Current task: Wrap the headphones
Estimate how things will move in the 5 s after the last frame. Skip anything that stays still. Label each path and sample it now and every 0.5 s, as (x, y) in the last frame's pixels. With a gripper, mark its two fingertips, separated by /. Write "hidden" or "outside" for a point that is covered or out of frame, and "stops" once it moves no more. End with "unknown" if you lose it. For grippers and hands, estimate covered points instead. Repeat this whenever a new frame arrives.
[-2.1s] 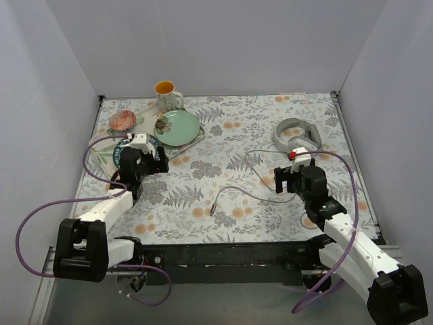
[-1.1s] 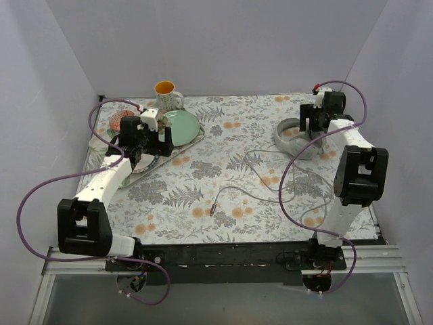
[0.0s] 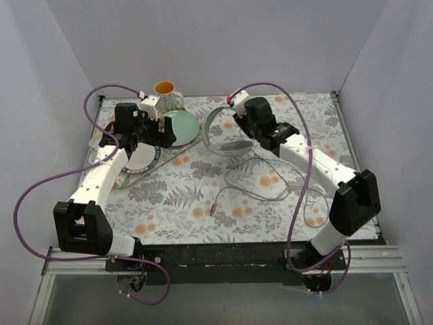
white wired headphones: (229, 132) (202, 145) (191, 148) (190, 145) (183, 137) (183, 124) (184, 116) (185, 123) (193, 146) (215, 157) (225, 153)
robot's left gripper: (157, 133)/(176, 138) (164, 135)/(183, 141) (164, 136)/(180, 143) (164, 141)/(168, 142) (160, 134)/(163, 135) (158, 112)/(162, 113) (159, 111)/(163, 111) (155, 116)/(159, 117) (167, 136)/(171, 138) (191, 144)/(194, 146) (203, 141)/(206, 143)
robot's right gripper: (249, 125)/(256, 120) (215, 136)/(221, 131) (207, 140)/(214, 134) (208, 139)/(214, 133) (207, 145)/(221, 123) (240, 149)/(255, 131) (228, 156)/(239, 142) (243, 139)/(243, 139) (239, 112)/(239, 112) (219, 103)/(219, 103) (218, 108)/(219, 106)

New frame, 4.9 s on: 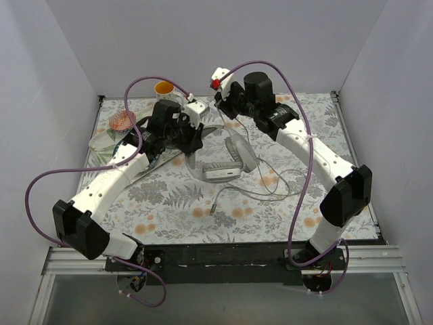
white wired headphones: (223, 156) (228, 147) (217, 115) (195, 88) (175, 86) (180, 118) (197, 135) (199, 142) (181, 120) (156, 86) (157, 90)
robot's left gripper: (201, 144)/(204, 146) (207, 133)/(210, 135) (197, 111)/(201, 112) (170, 89)/(174, 88) (142, 87)/(146, 86) (142, 110)/(146, 110) (169, 118)/(172, 120) (176, 141)/(180, 142) (155, 119)/(159, 119) (139, 99)/(141, 97) (132, 97)/(136, 96)
robot's right gripper: (215, 104)/(215, 103) (210, 128)/(215, 120) (208, 143)/(213, 135) (213, 158)/(214, 157) (196, 176)/(196, 176) (187, 175)/(187, 175) (221, 133)/(221, 133) (236, 134)/(238, 133) (219, 148)/(219, 148) (199, 177)/(199, 177) (219, 152)/(219, 152)

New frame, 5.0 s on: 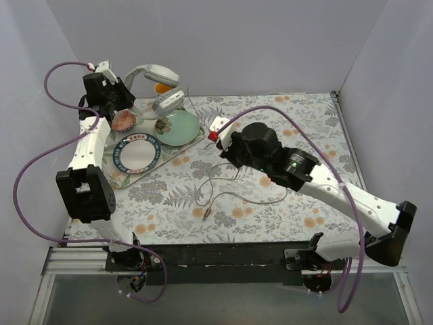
white wired headphones: (157, 91) (188, 137) (201, 155) (213, 176) (217, 154) (219, 120) (215, 88) (212, 77) (206, 70) (194, 76) (192, 120)
robot's left gripper: (133, 98)/(136, 97) (166, 124)/(169, 126) (177, 125)/(180, 128) (201, 147)/(203, 150) (209, 147)/(211, 150) (197, 98)/(200, 100) (187, 76)/(191, 76) (180, 67)/(184, 67) (171, 58)/(176, 58) (153, 60)/(157, 60) (161, 112)/(164, 114)
robot's right gripper: (220, 149)/(220, 149) (245, 85)/(245, 85) (247, 69)/(247, 69) (272, 52)/(272, 52) (285, 65)/(285, 65) (257, 108)/(257, 108) (204, 144)/(205, 142) (194, 153)/(198, 149) (201, 167)/(201, 167) (195, 190)/(195, 190) (197, 181)/(197, 181)

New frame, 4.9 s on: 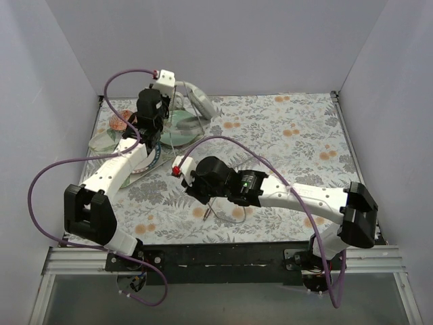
white wired headphones: (189, 108) (201, 161) (211, 166) (218, 137) (218, 108) (217, 93) (192, 67) (181, 89) (183, 125) (186, 131) (202, 152)
robot's left gripper: (156, 96)/(160, 97) (181, 132)/(183, 135) (192, 137)/(195, 140) (194, 115)/(198, 117) (193, 90)/(196, 91) (190, 78)/(194, 79) (164, 58)/(169, 58) (145, 78)/(148, 77) (149, 113)/(153, 114) (151, 104)/(154, 105) (174, 124)/(177, 127)
robot's right gripper: (188, 193)/(188, 193) (230, 144)/(230, 144) (238, 133)/(238, 133) (223, 136)/(227, 131) (213, 142)/(218, 137) (208, 152)/(213, 149) (200, 169)/(200, 169) (170, 189)/(170, 189) (202, 194)/(202, 194) (234, 148)/(234, 148) (227, 124)/(227, 124)

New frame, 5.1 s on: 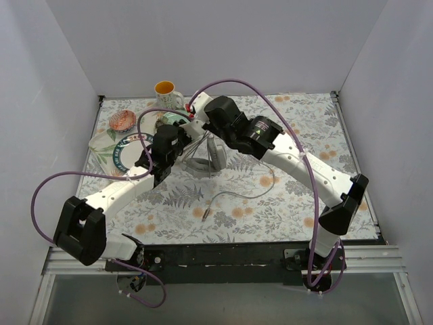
white wired headphones: (204, 154) (214, 155) (222, 160) (223, 160) (222, 130) (221, 112) (217, 93) (215, 75) (195, 62) (185, 107) (196, 143)
robot's left gripper: (177, 126)/(180, 129) (190, 132)/(193, 134) (203, 143)/(206, 145) (204, 138)/(206, 140) (205, 107)/(208, 109) (199, 87)/(203, 89) (189, 67)/(193, 69) (183, 60)/(188, 61) (158, 47)/(162, 47) (153, 94)/(156, 95) (169, 114)/(172, 116)
robot's right gripper: (226, 122)/(226, 122) (223, 110)/(223, 110) (236, 103)/(236, 103) (250, 112)/(250, 112) (225, 120)/(231, 114) (212, 128)/(221, 120) (210, 141)/(215, 137) (202, 150)/(202, 150) (176, 184)/(176, 184) (195, 187)/(195, 187) (222, 133)/(222, 133)

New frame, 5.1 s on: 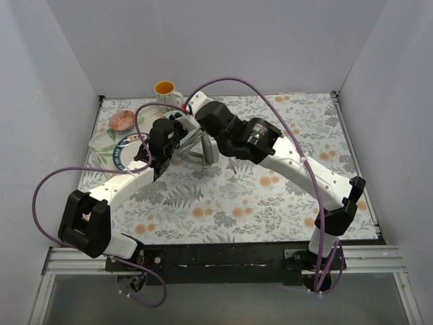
white wired headphones: (198, 148) (204, 143) (212, 150) (215, 147) (217, 121) (217, 109) (217, 107) (217, 105) (216, 103) (215, 99) (215, 99)
robot's left gripper: (172, 118)/(175, 121) (177, 117)/(180, 119) (186, 124)/(189, 126) (195, 120)/(198, 122) (197, 93)/(200, 95) (196, 82)/(199, 84) (196, 80)/(199, 82) (195, 79)/(198, 81) (194, 78)/(197, 80) (191, 75)/(194, 77) (191, 75)/(194, 77)
robot's right gripper: (230, 121)/(230, 121) (252, 107)/(252, 107) (254, 99)/(254, 99) (242, 102)/(244, 100) (217, 123)/(221, 118) (210, 132)/(216, 126) (211, 137)/(217, 132) (215, 145)/(223, 140) (217, 151)/(224, 146) (223, 154)/(231, 149) (225, 157)/(230, 152)

